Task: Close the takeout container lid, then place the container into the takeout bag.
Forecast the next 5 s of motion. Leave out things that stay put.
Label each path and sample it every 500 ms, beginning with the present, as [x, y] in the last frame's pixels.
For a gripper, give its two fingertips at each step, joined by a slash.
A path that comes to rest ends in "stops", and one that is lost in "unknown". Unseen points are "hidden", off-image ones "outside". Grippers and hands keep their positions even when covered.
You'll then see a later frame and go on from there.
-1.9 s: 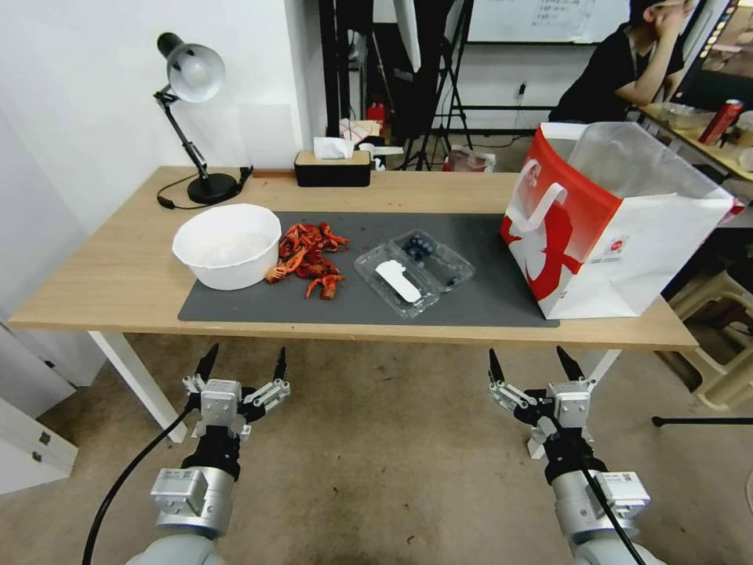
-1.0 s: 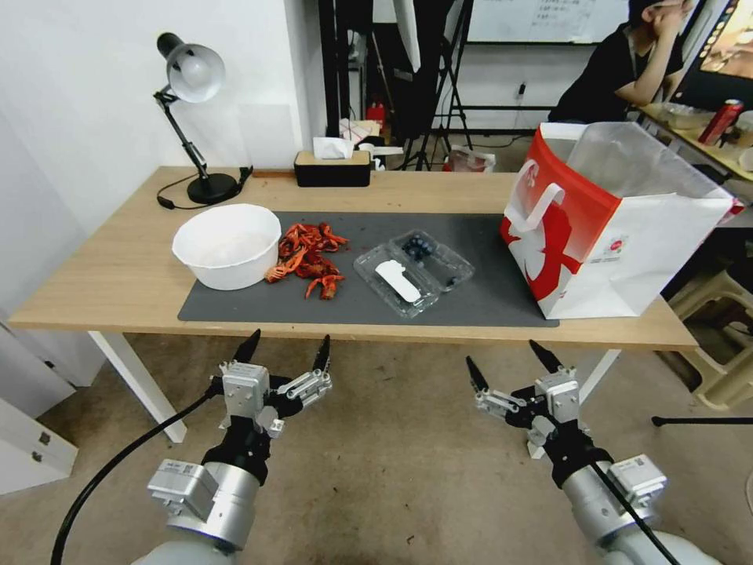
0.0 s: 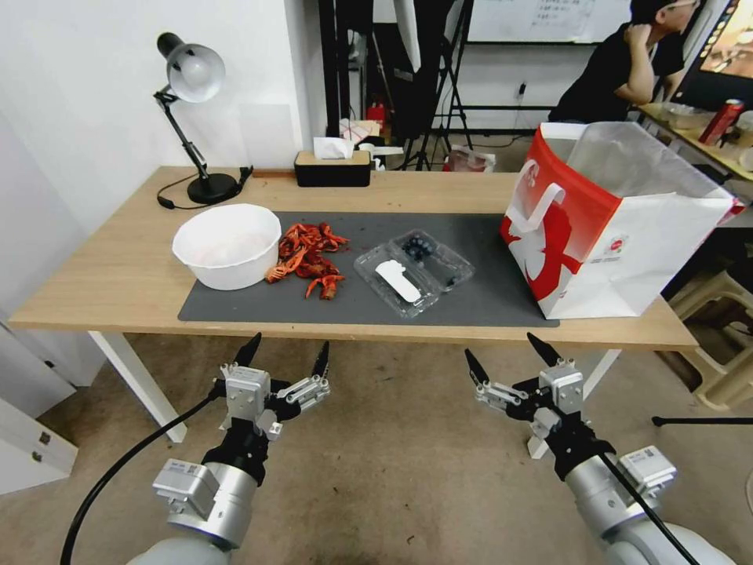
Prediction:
robot's left gripper: [263, 335]/[328, 343] [262, 339]/[326, 346] [264, 343]/[327, 350] [258, 347]/[320, 353] stops
robot's right gripper: [527, 337]/[468, 355] [515, 302]/[463, 306] [508, 285]/[464, 282] [497, 240]/[450, 249] [496, 227]/[449, 238] [501, 224]/[456, 237] [500, 227]/[456, 242] [493, 233]/[452, 249] [494, 233]/[454, 250] stops

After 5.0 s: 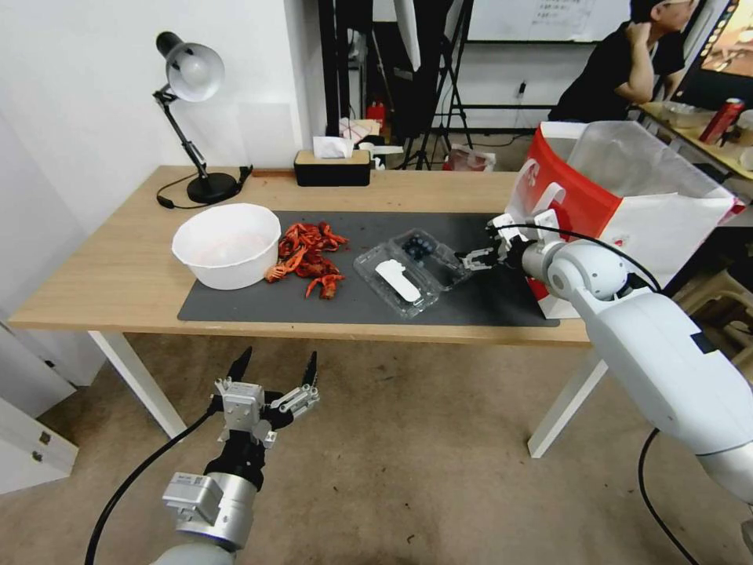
clear plastic takeout container: [414, 272] [414, 272] [414, 272] [414, 272] [414, 272] [415, 271] [420, 269] [425, 266] stops
robot's right gripper: [494, 237]/[456, 253] [493, 239]/[456, 256] [495, 242]/[459, 259] [495, 245]/[459, 263] [495, 248]/[458, 266] [497, 250]/[460, 267] [502, 250]/[465, 267] [503, 255]/[466, 272] [503, 257]/[467, 275] [507, 257]/[470, 275] [516, 230]/[475, 245]

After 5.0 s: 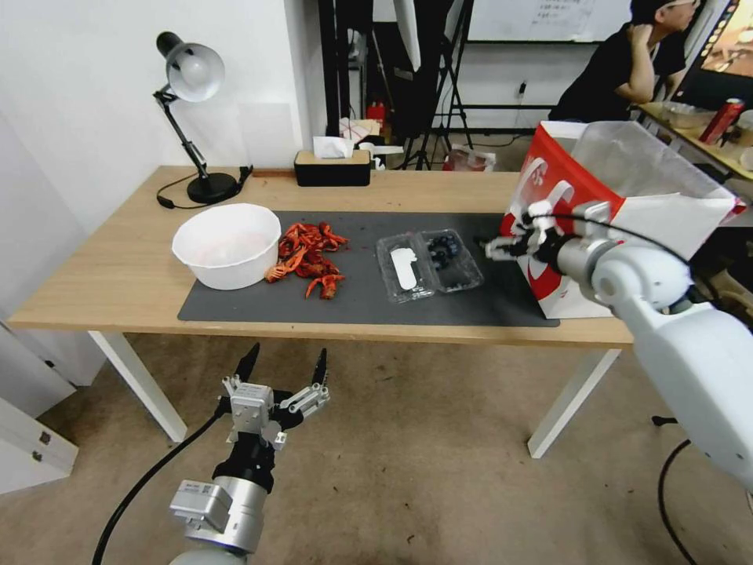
robot's left gripper: [262, 346]/[326, 351] [258, 345]/[321, 350] [262, 345]/[325, 351] [271, 345]/[333, 350] [292, 342]/[348, 338] [354, 320]/[392, 304] [408, 302]/[444, 279] [445, 291]/[480, 262] [460, 295]/[495, 265] [445, 297]/[478, 267] [433, 301]/[464, 270]
robot's right gripper: [516, 230]/[475, 245] [532, 203]/[486, 210] [512, 263]/[470, 275] [546, 285]/[497, 296] [577, 317]/[526, 322] [573, 319]/[523, 325] [574, 319]/[521, 324] [569, 322]/[518, 327] [570, 320]/[518, 323] stops

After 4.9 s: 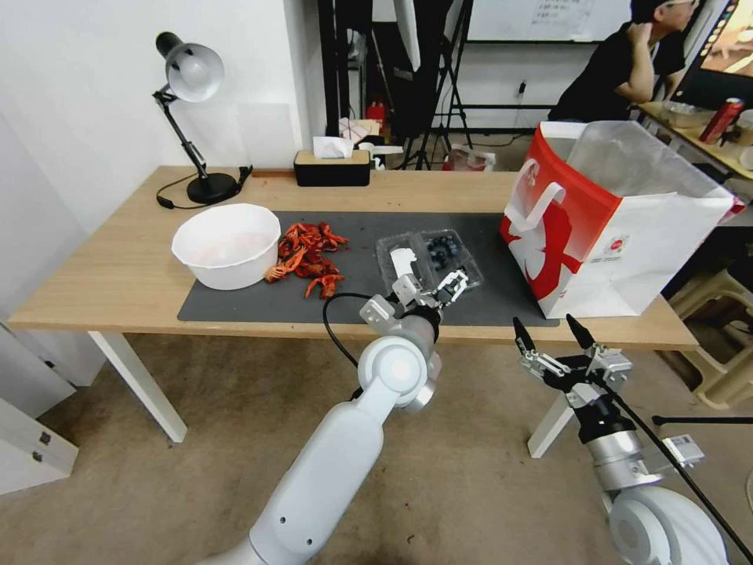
clear plastic takeout container: [428, 265] [428, 265] [428, 265] [427, 265] [427, 264] [427, 259] [432, 254] [435, 252] [437, 251] stops
robot's left gripper: [435, 300]/[466, 269] [429, 304]/[460, 272] [426, 303]/[457, 270] [421, 301]/[450, 268] [417, 298]/[444, 264] [418, 287]/[443, 251] [411, 273]/[435, 237] [409, 258]/[431, 222] [411, 254]/[436, 221] [415, 248]/[441, 217] [432, 243]/[457, 212]
robot's right gripper: [567, 316]/[516, 320] [563, 317]/[512, 321] [559, 319]/[509, 323] [556, 322]/[506, 326] [550, 324]/[500, 329] [547, 326]/[497, 331] [546, 325]/[496, 331] [546, 328]/[496, 334] stops

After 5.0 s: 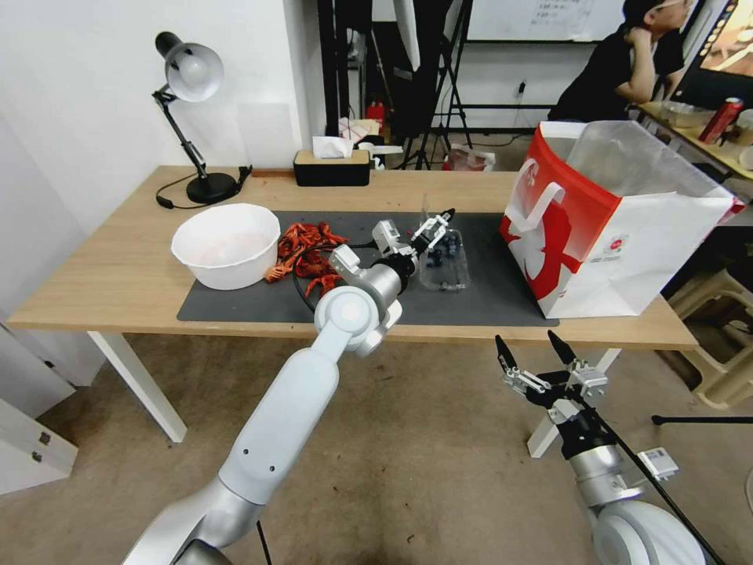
robot's left gripper: [432, 243]/[457, 212] [445, 248]/[473, 216] [453, 251]/[479, 218] [460, 248]/[475, 229] [460, 249]/[461, 248] [460, 258]/[460, 258] [448, 264]/[448, 264] stops
robot's right gripper: [548, 332]/[498, 338] [546, 336]/[496, 342] [540, 338]/[490, 345] [538, 339]/[488, 345] [535, 339]/[485, 345] [538, 335]/[487, 341] [538, 316]/[492, 318] [520, 295]/[492, 277] [503, 275]/[485, 245] [500, 263]/[480, 231] [485, 257]/[461, 229]

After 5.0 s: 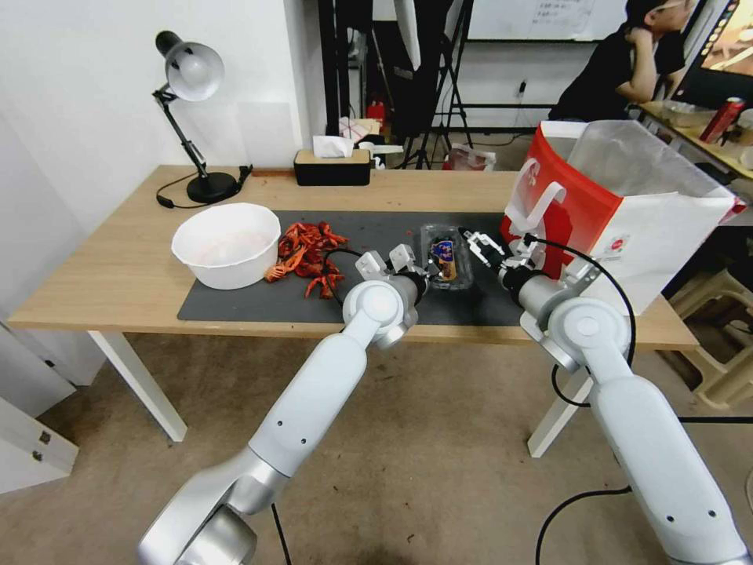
robot's left gripper: [444, 268]/[444, 267] [444, 267]/[444, 267] [442, 267]/[442, 267] [443, 264]/[443, 264] [443, 264]/[443, 264] [442, 265]/[442, 265] [442, 263]/[442, 263] [442, 262]/[442, 262] [441, 261]/[441, 261] [438, 258]/[438, 258] [404, 242]/[404, 242]
robot's right gripper: [485, 257]/[461, 229] [490, 258]/[457, 238] [489, 268]/[454, 251] [481, 269]/[448, 251] [475, 267]/[443, 250] [470, 268]/[438, 250] [466, 269]/[435, 249] [459, 270]/[434, 254] [449, 267]/[441, 261] [449, 263]/[449, 263] [464, 261]/[464, 261]

